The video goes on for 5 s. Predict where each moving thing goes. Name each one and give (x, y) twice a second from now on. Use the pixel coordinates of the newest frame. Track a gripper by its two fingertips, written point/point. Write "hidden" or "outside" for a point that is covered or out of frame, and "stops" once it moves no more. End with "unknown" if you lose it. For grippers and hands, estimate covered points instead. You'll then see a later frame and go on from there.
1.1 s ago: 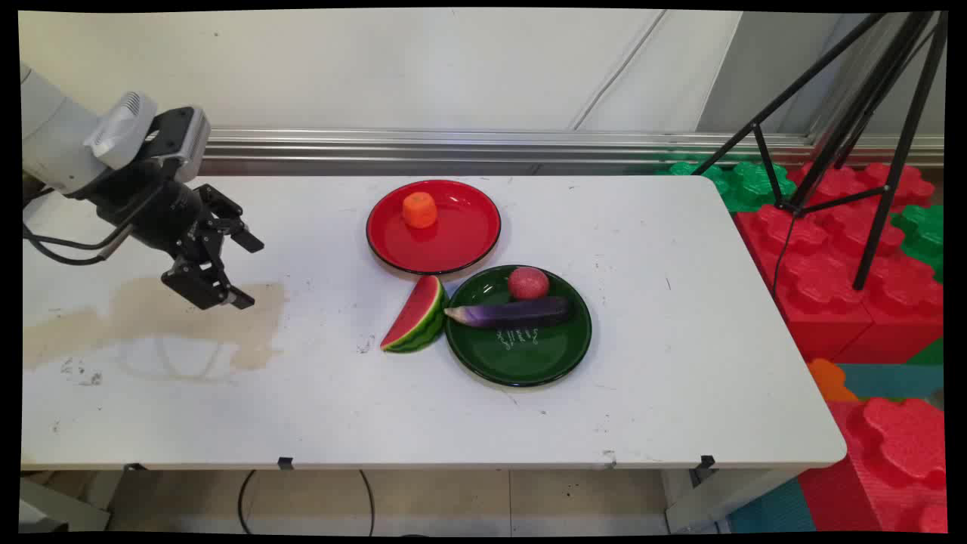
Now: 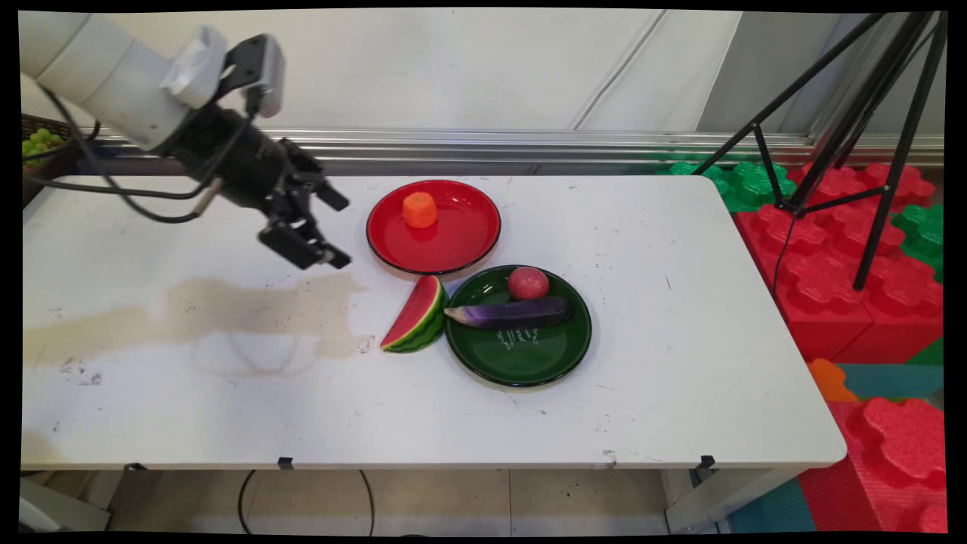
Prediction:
purple eggplant: (511, 313) (511, 313) (511, 313) (511, 313) (511, 313) (511, 313) (511, 313) (512, 317) (513, 303) (502, 274) (460, 245)
black robot gripper: (346, 261)/(345, 204) (406, 264)/(398, 205) (458, 284)/(449, 225) (482, 311)/(473, 252) (503, 329)/(496, 273) (515, 337)/(506, 283) (514, 342)/(505, 290) (508, 332)/(502, 307) (505, 317)/(499, 294) (492, 290)/(486, 267) (449, 261)/(445, 237)

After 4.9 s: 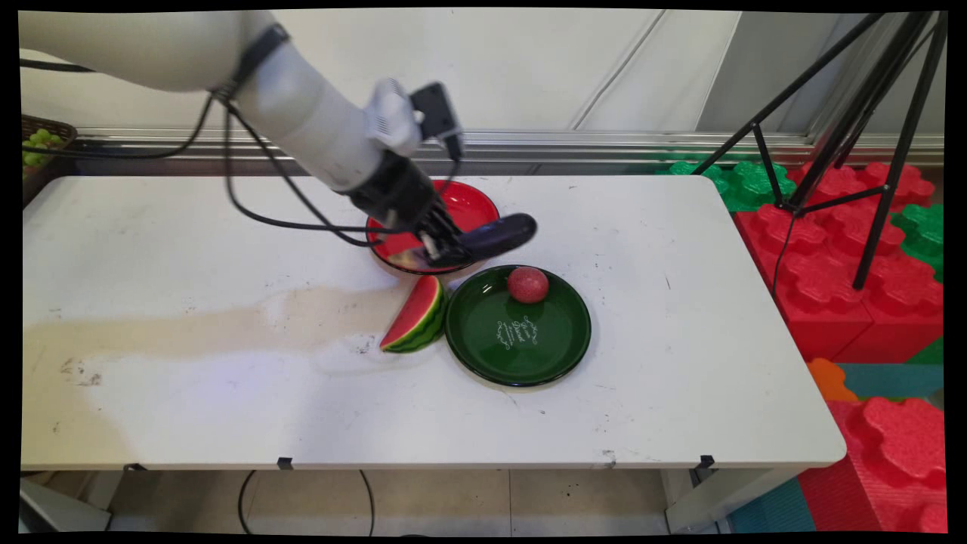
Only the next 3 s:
purple eggplant: (467, 245) (416, 243) (364, 242) (319, 243) (306, 267) (311, 285) (316, 296)
black robot gripper: (456, 261)/(452, 237) (405, 259)/(403, 236) (353, 257)/(355, 234) (307, 257)/(312, 234) (298, 280)/(303, 258) (303, 297)/(308, 276) (307, 308)/(311, 287)

